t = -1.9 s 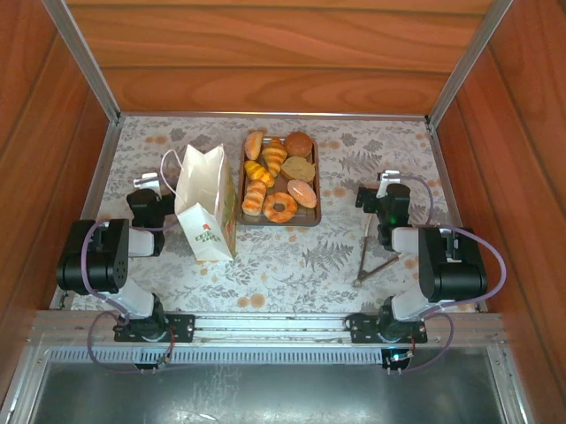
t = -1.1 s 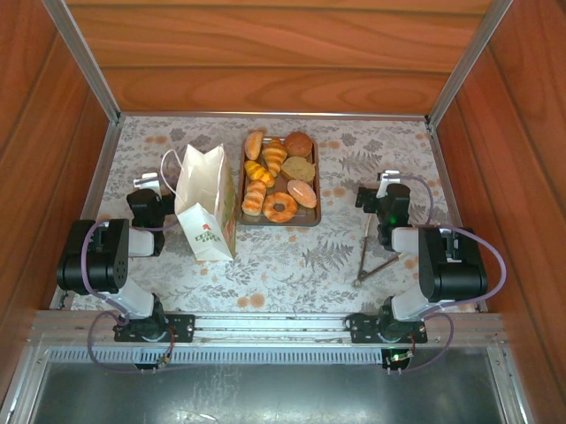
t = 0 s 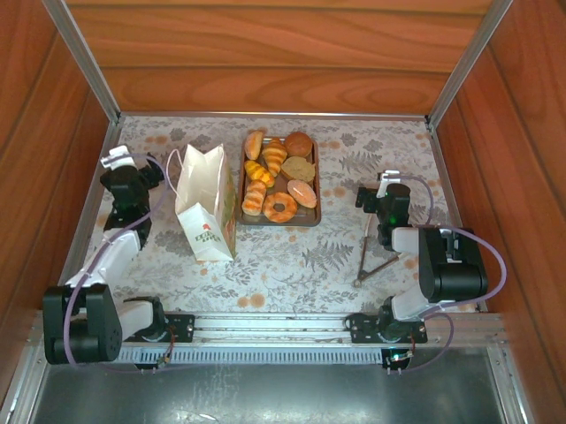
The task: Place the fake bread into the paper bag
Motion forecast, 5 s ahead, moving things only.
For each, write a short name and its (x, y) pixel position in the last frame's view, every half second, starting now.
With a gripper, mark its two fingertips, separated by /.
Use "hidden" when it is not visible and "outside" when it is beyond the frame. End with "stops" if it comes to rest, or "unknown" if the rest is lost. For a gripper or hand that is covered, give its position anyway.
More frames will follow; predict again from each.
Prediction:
white paper bag: (205, 202) (205, 202) (205, 202) (205, 202) (205, 202) (205, 202) (191, 183) (192, 155) (201, 146) (205, 147) (208, 148)
robot's left gripper: (115, 167)/(148, 155) (91, 156)/(120, 132) (118, 189)/(145, 168) (158, 210)/(181, 197) (170, 196)/(184, 190) (178, 189)/(181, 188) (169, 178)/(169, 177) (171, 144)/(171, 144) (193, 136)/(193, 135) (191, 135)/(201, 128) (169, 140)/(193, 128)
robot's right gripper: (362, 186)/(391, 188) (370, 167)/(401, 172) (364, 177)/(392, 185) (363, 183)/(389, 194) (367, 186)/(395, 197) (367, 187)/(395, 198) (369, 188)/(398, 199) (369, 200)/(398, 212) (366, 215)/(393, 230) (367, 217)/(396, 232) (373, 229)/(402, 246)

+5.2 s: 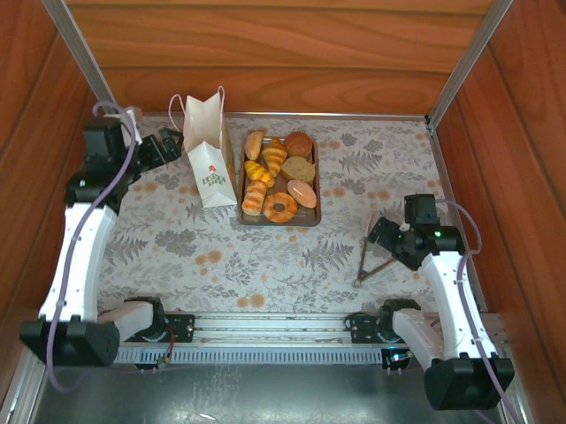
metal tongs with white tips: (376, 253) (376, 253) (376, 253) (376, 250) (376, 246) (374, 206) (360, 184) (334, 190) (333, 197) (330, 201) (325, 199)
robot's left gripper: (152, 146)/(182, 135) (129, 157)/(164, 150) (114, 161)/(144, 148) (110, 161)/(140, 148) (110, 161)/(140, 148) (112, 159)/(141, 146) (125, 154)/(149, 141) (143, 165)/(162, 149) stops
robot's right gripper: (372, 235)/(400, 254) (364, 251)/(389, 274) (361, 251)/(383, 270) (361, 251)/(381, 267) (365, 249)/(379, 258) (369, 212)/(383, 219) (357, 182)/(372, 184) (339, 211)/(351, 202) (341, 215)/(352, 204) (335, 214)/(347, 203) (328, 212)/(340, 201)

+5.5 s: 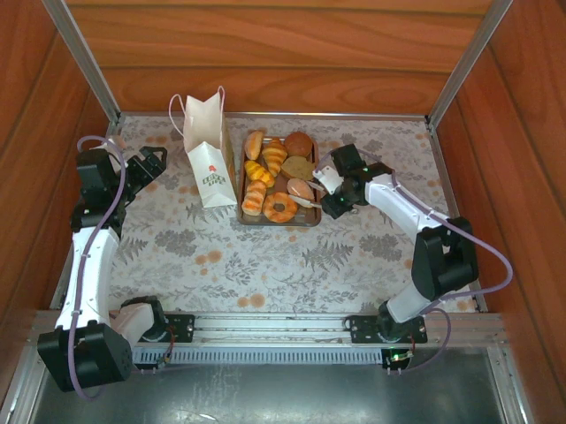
metal tongs with white tips: (321, 198) (321, 194) (316, 174) (292, 134) (244, 116) (227, 126) (226, 137) stops
oval sugared bread: (301, 193) (300, 188) (292, 157) (263, 101) (214, 82) (200, 95) (201, 110) (207, 116) (210, 117) hidden hidden
robot's left gripper: (144, 166)/(165, 150) (142, 155)/(164, 141) (148, 143)/(169, 131) (168, 137)/(185, 126) (176, 138)/(188, 129) (181, 137)/(188, 131) stops
robot's right gripper: (324, 210)/(336, 200) (325, 208)/(335, 201) (323, 189)/(333, 183) (299, 150)/(309, 143) (246, 132)/(256, 126) (228, 140)/(238, 136) (229, 151)/(240, 147) (234, 153)/(246, 148) stops

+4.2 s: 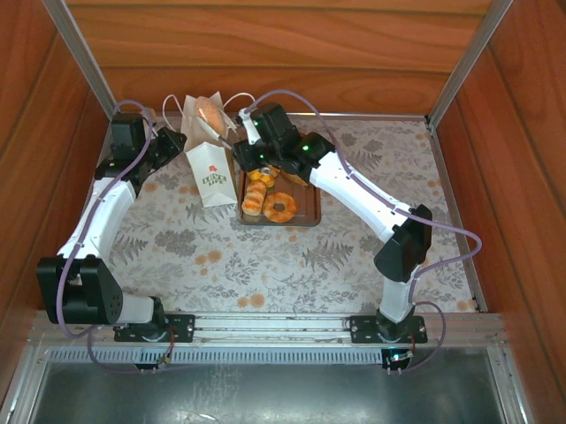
metal tongs with white tips: (228, 141) (229, 140) (231, 135) (264, 164) (298, 193) (310, 206) (308, 209) (305, 211) (302, 211) (310, 202) (313, 175)
ring-shaped bread: (279, 208) (279, 208) (279, 208) (279, 208) (279, 208) (279, 208) (279, 208) (279, 207) (279, 206) (286, 197) (282, 161)
robot's left gripper: (182, 139)/(186, 136) (182, 139)/(186, 136) (178, 142)/(191, 132) (161, 145)/(183, 130) (152, 160)/(176, 143) (151, 160)/(174, 142) (150, 160)/(173, 142) (150, 160)/(173, 142) (148, 160)/(172, 142) (149, 156)/(173, 140) (153, 131)/(177, 118)
robot's right gripper: (232, 153)/(247, 147) (232, 154)/(248, 147) (232, 149)/(248, 142) (292, 150)/(308, 145) (315, 204)/(330, 204) (308, 213)/(322, 213) (307, 218)/(320, 218) (305, 218)/(318, 217) (301, 217)/(314, 215) (311, 210)/(320, 208) (315, 186)/(324, 184)

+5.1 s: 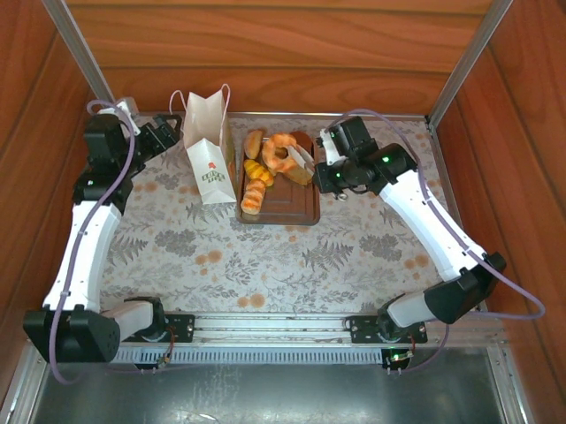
metal tongs with white tips: (313, 169) (282, 148) (250, 128) (233, 118) (236, 123) (239, 129) (241, 131) (241, 130) (243, 123) (280, 160) (289, 196)
ring-shaped bread: (280, 153) (246, 130) (212, 108) (193, 97) (198, 104) (203, 111) (212, 118) hidden hidden hidden hidden
robot's left gripper: (156, 130)/(179, 118) (168, 133)/(185, 121) (173, 133)/(185, 123) (177, 135)/(187, 126) (177, 140)/(185, 133) (178, 142)/(185, 135) (178, 141)/(185, 134) (178, 142)/(187, 133) (172, 139)/(186, 125) (152, 152)/(172, 134) (150, 168)/(171, 150)
robot's right gripper: (314, 181)/(323, 179) (288, 143)/(297, 140) (241, 124)/(250, 121) (238, 132)/(247, 130) (242, 138)/(251, 135) (244, 139)/(253, 134) (250, 141)/(260, 134) (248, 142)/(260, 133) (243, 138)/(256, 130) (290, 164)/(304, 160) (287, 213)/(299, 215)

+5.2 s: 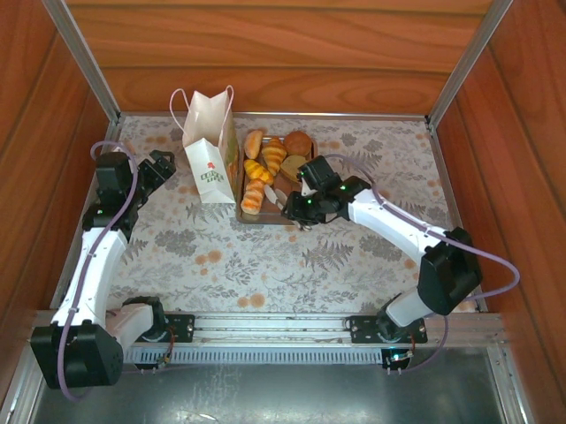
metal tongs with white tips: (285, 207) (277, 200) (268, 201) (265, 201) (263, 202) (265, 204) (276, 198) (285, 171) (269, 118) (237, 108) (229, 121)
ridged bread roll: (253, 197) (253, 197) (253, 197) (253, 197) (253, 197) (254, 197) (263, 190) (265, 155) (244, 93) (211, 86) (206, 104)
robot's left gripper: (151, 173)/(171, 155) (150, 177)/(172, 160) (145, 175)/(168, 158) (144, 175)/(166, 158) (144, 175)/(166, 158) (144, 174)/(166, 157) (147, 173)/(168, 156) (148, 135)/(168, 121) (165, 132)/(181, 118) (177, 133)/(189, 123) (179, 133)/(186, 127)
robot's right gripper: (282, 214)/(294, 217) (272, 207)/(285, 210) (265, 207)/(281, 210) (262, 208)/(278, 211) (259, 208)/(275, 210) (262, 211)/(275, 213) (274, 208)/(286, 208) (287, 180)/(300, 179) (278, 131)/(291, 128) (236, 118)/(248, 115) (231, 134)/(243, 131)

